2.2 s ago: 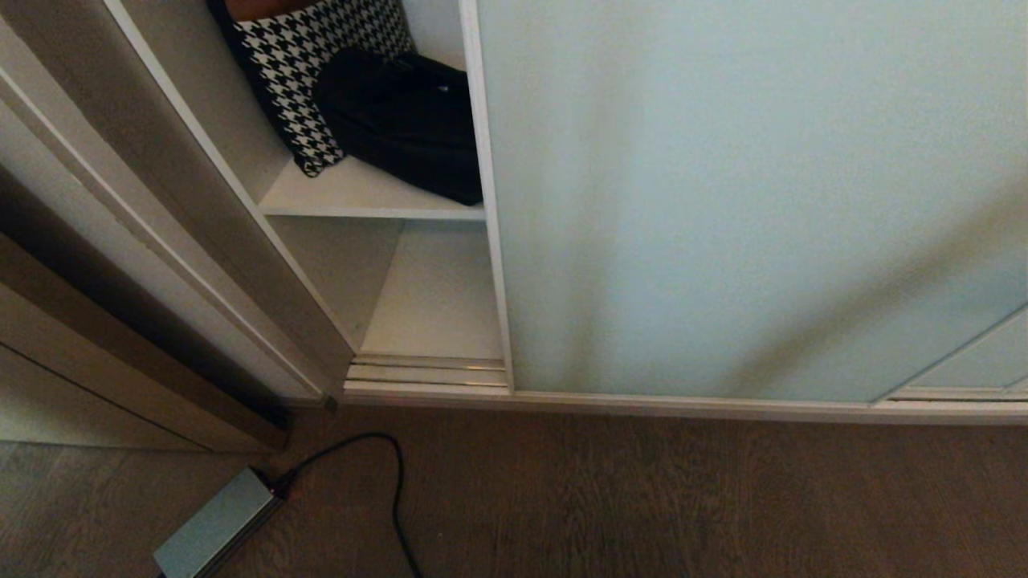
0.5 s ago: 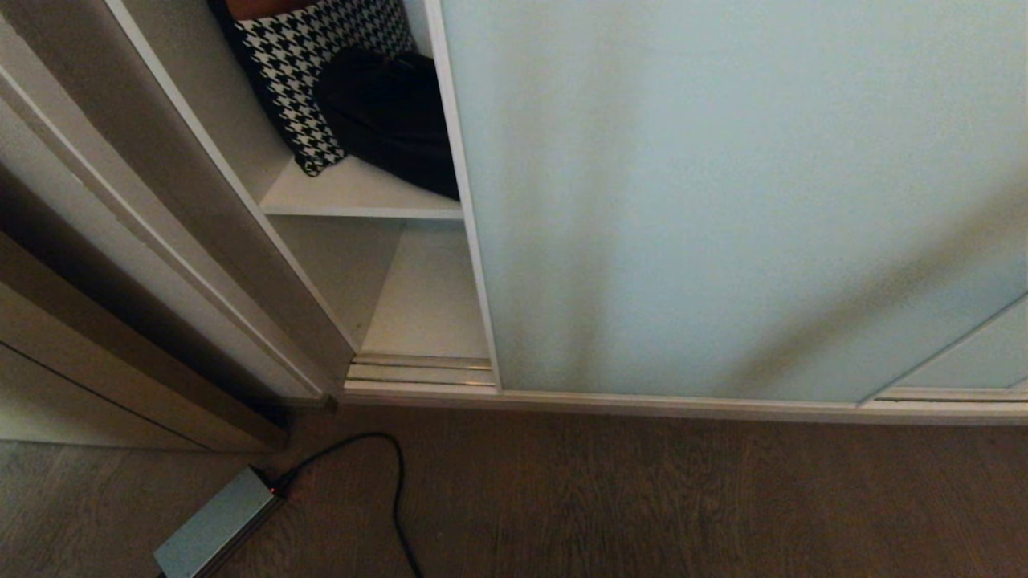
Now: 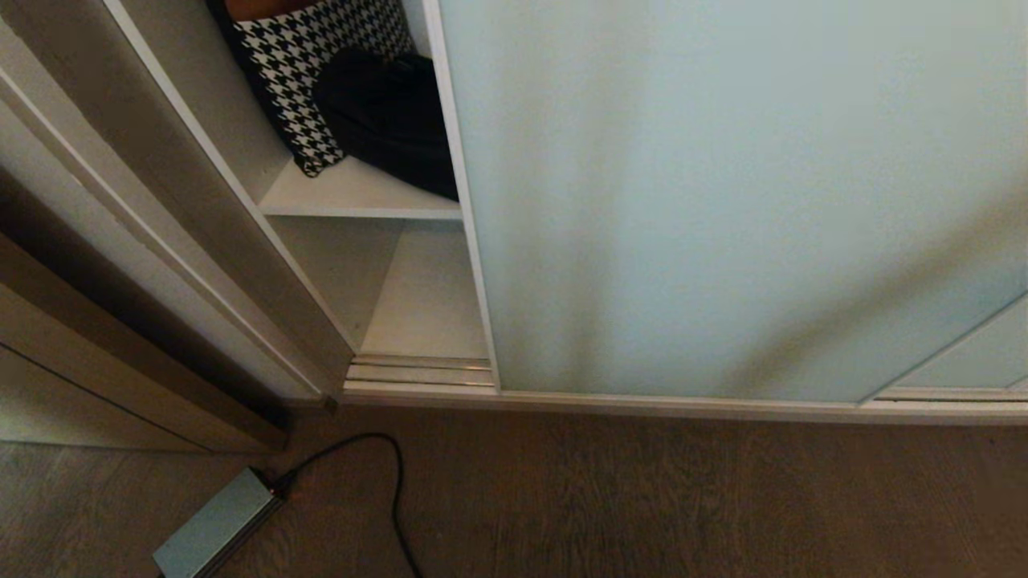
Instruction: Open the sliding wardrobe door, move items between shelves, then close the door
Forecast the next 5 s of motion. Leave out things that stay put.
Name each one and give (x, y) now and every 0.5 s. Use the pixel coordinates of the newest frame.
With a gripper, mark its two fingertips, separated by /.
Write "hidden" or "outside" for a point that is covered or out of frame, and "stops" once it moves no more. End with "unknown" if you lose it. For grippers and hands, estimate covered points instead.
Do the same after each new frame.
pale blue sliding wardrobe door: (734, 198) (734, 198) (728, 197) (711, 195) (686, 193) (661, 190) (645, 188) stops
robot's right gripper: outside outside outside outside outside (1023, 232)/(1023, 233) (992, 225)/(992, 227) outside outside (1004, 228)/(1004, 229) (993, 232)/(993, 233)

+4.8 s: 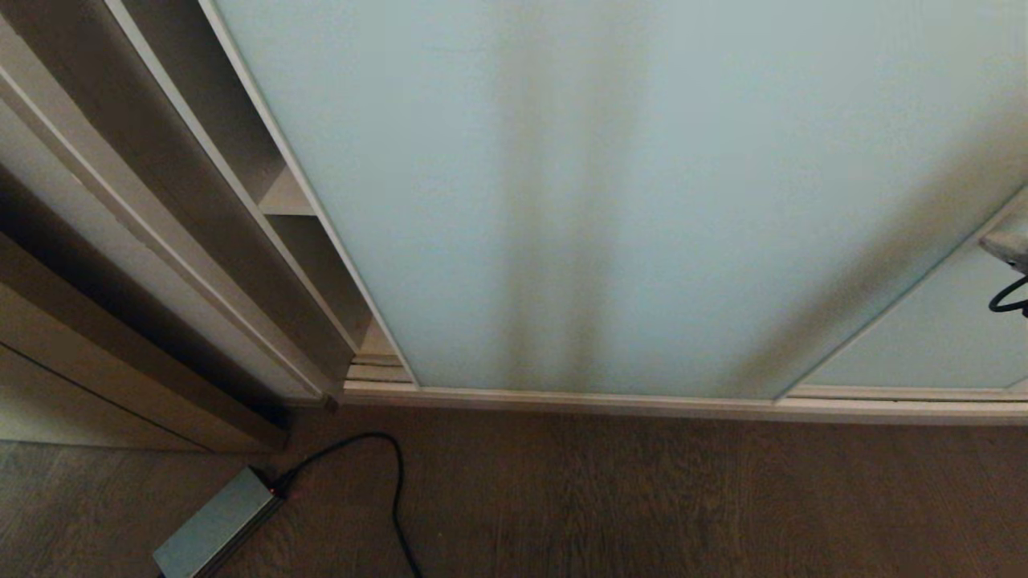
pale blue sliding wardrobe door: (638, 188) (638, 188) (627, 186) (621, 185) (620, 185) (620, 185) (611, 184) (600, 183) (591, 182) (581, 181) (575, 180)
robot's right gripper: (995, 230)/(995, 231) (984, 235)/(984, 236) (960, 238)/(960, 239) (989, 227)/(989, 228) (1007, 224)/(1008, 226) (959, 243)/(959, 244) (935, 249)/(935, 250) (924, 249)/(924, 250) (924, 238)/(924, 239) (1013, 173)/(1014, 174) outside

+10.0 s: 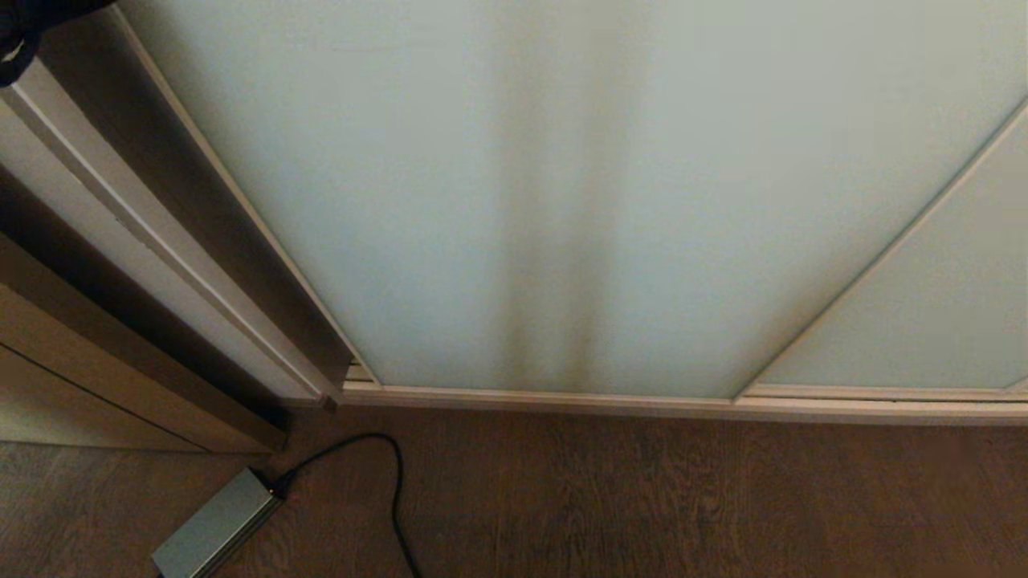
pale blue sliding wardrobe door: (575, 180) (599, 183) (622, 185) (647, 188) (685, 193) (715, 195) (733, 197) (747, 198) (750, 198) (753, 198) (774, 201)

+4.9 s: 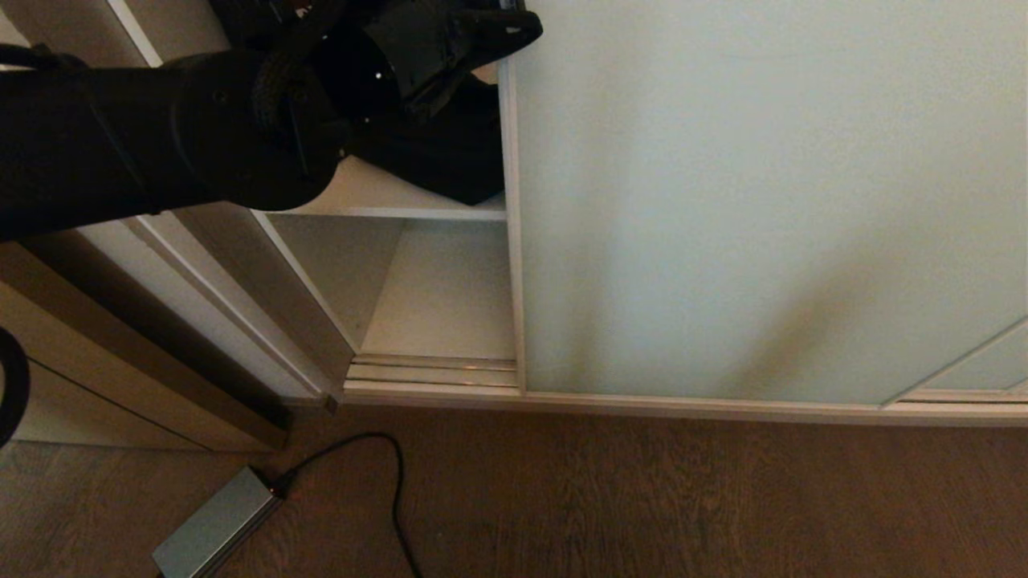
pale blue sliding wardrobe door: (763, 199) (806, 206) (848, 212) (885, 224) (912, 245) (927, 262) (935, 273) (934, 271) (932, 269) stops
robot's left gripper: outside (580, 16)/(582, 16) outside (289, 8)/(291, 7) (33, 212)/(36, 211) outside outside outside outside outside outside

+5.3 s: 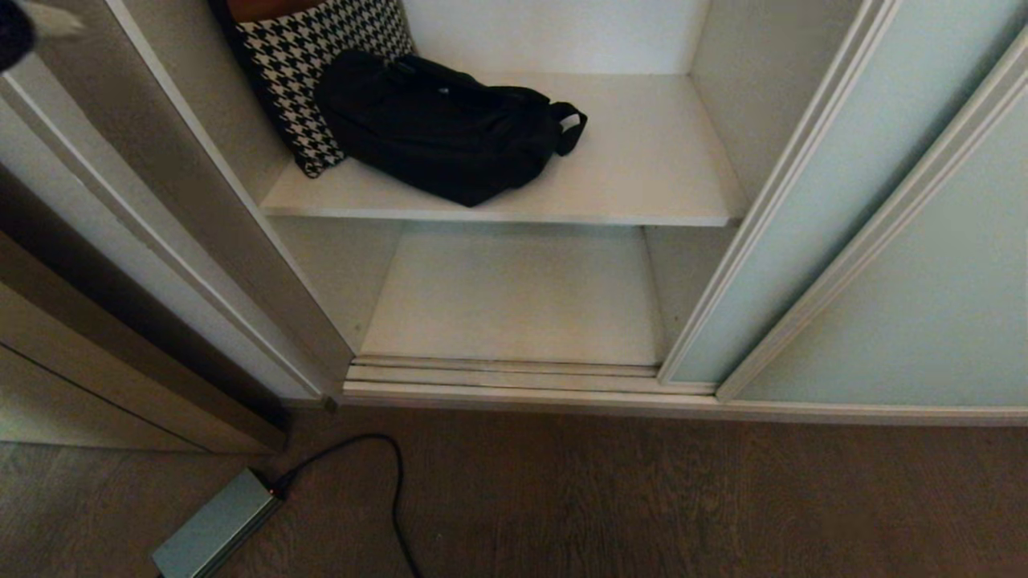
robot's left gripper: (41, 10)/(43, 9) (305, 111)/(305, 110) (373, 179)/(374, 178) (371, 175)/(388, 144) (381, 182)/(407, 134) (382, 185)/(412, 131) (367, 175)/(395, 109) (365, 173)/(394, 104) (378, 189)/(408, 127) stops

